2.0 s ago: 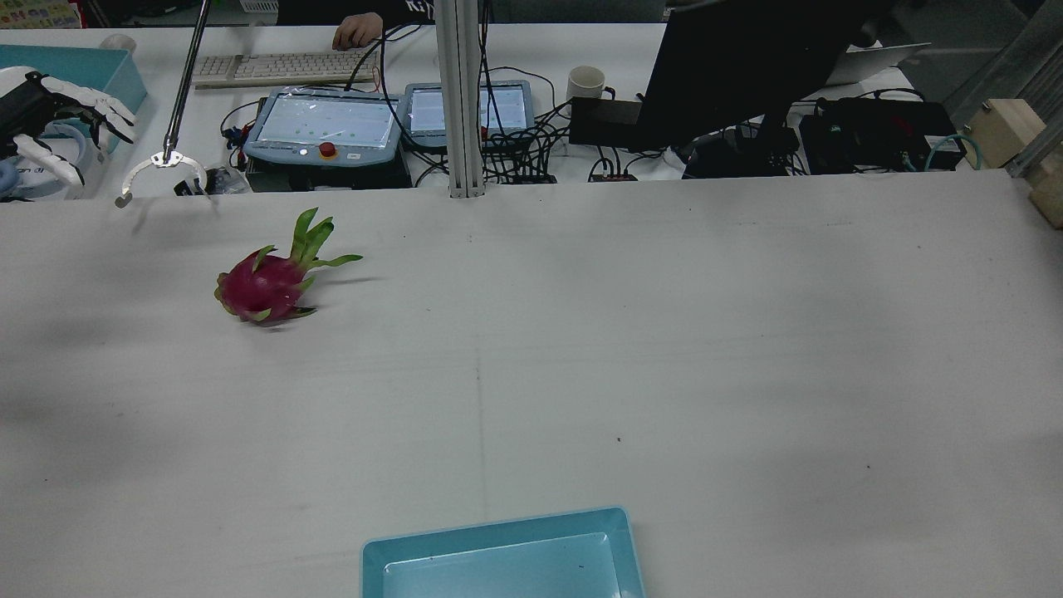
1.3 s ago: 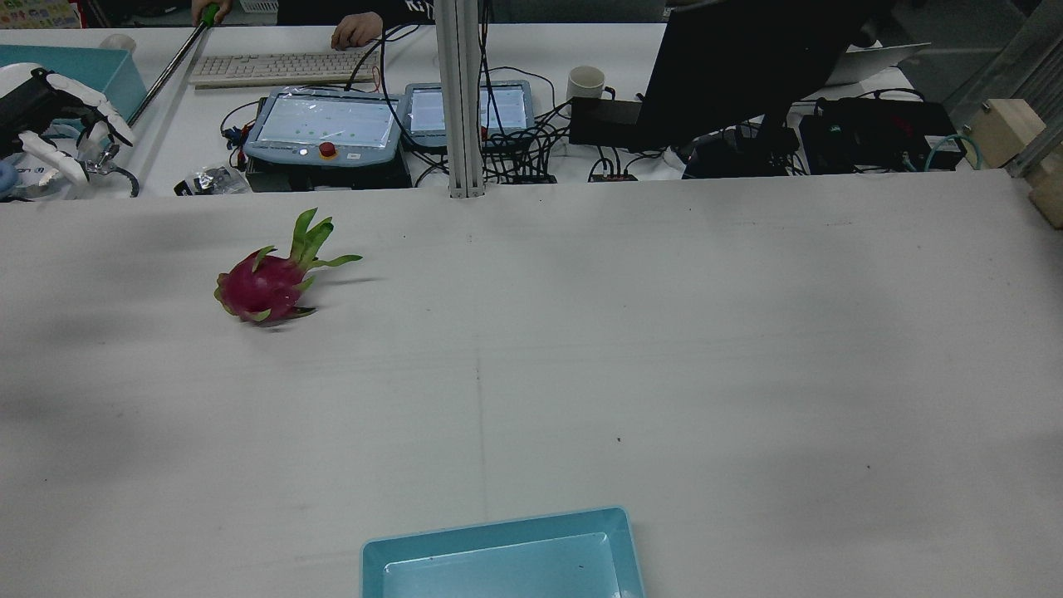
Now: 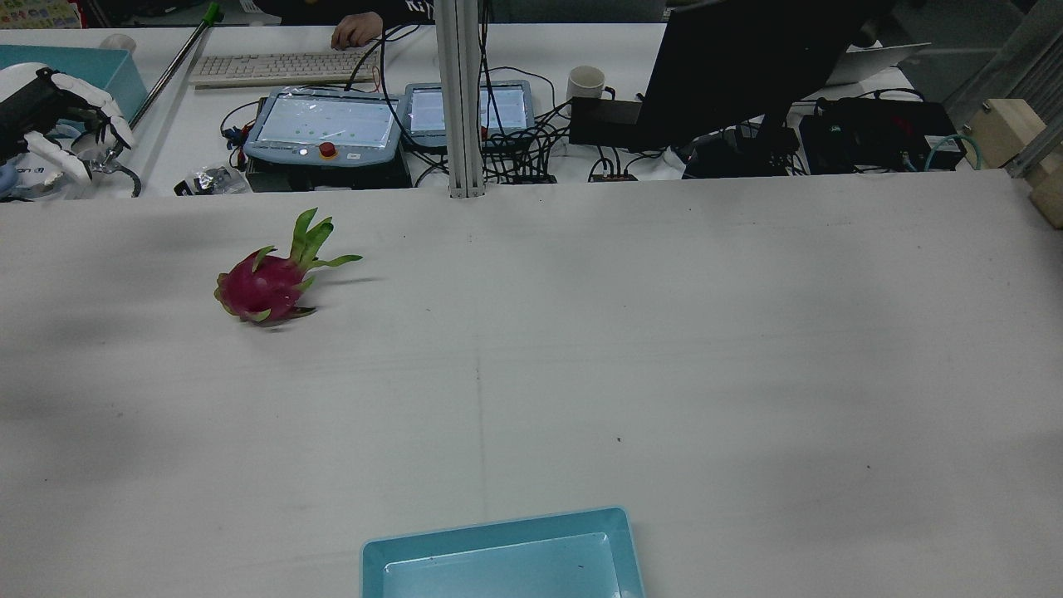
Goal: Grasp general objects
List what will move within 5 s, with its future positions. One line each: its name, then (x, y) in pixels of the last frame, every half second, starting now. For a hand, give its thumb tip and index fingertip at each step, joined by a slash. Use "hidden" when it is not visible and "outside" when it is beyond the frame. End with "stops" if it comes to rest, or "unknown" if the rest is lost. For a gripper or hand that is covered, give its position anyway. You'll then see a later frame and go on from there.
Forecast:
white five-fingered robot hand: (88, 183)/(130, 146) (236, 286)/(311, 141) (254, 284)/(314, 138) (298, 327)/(358, 197) (289, 296)/(342, 171) (270, 296)/(321, 178) (259, 305)/(310, 192) (254, 312)/(304, 203) (262, 327)/(296, 221) stops

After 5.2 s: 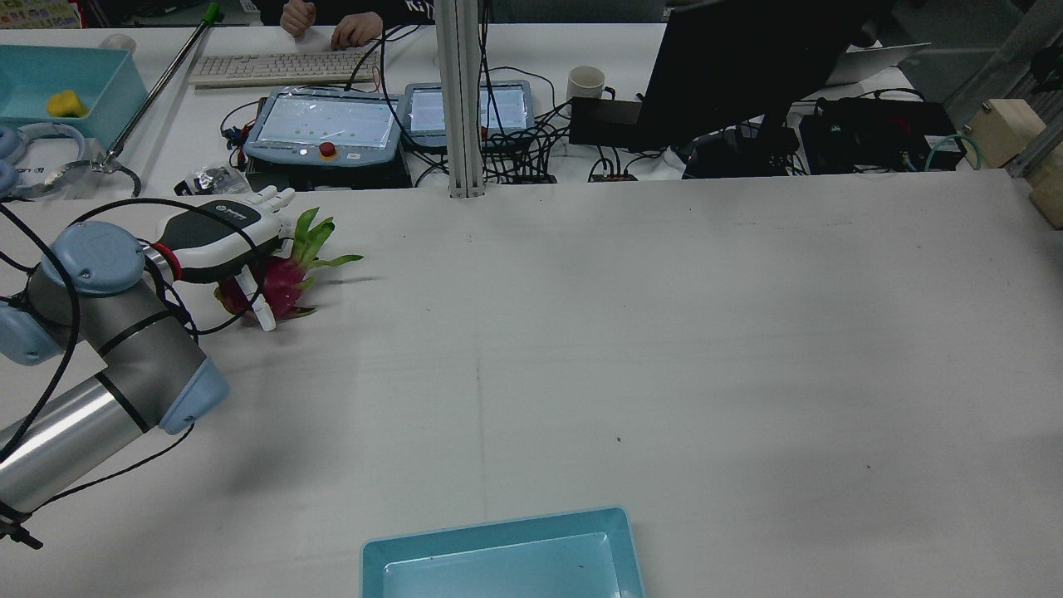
pink dragon fruit: (272, 281) (271, 284) (283, 276) (299, 268) (306, 260) (312, 251) (400, 369) (490, 468) (566, 553) (586, 574) hidden
white five-fingered robot hand: (271, 327)/(292, 223) (296, 329)/(294, 256) (314, 304)/(308, 243) (329, 296)/(322, 232) (335, 294)/(331, 218) (340, 292)/(340, 203) (423, 410)/(432, 322) (505, 515)/(521, 423) (566, 596)/(606, 504) (546, 596)/(671, 506) (536, 596)/(684, 482)

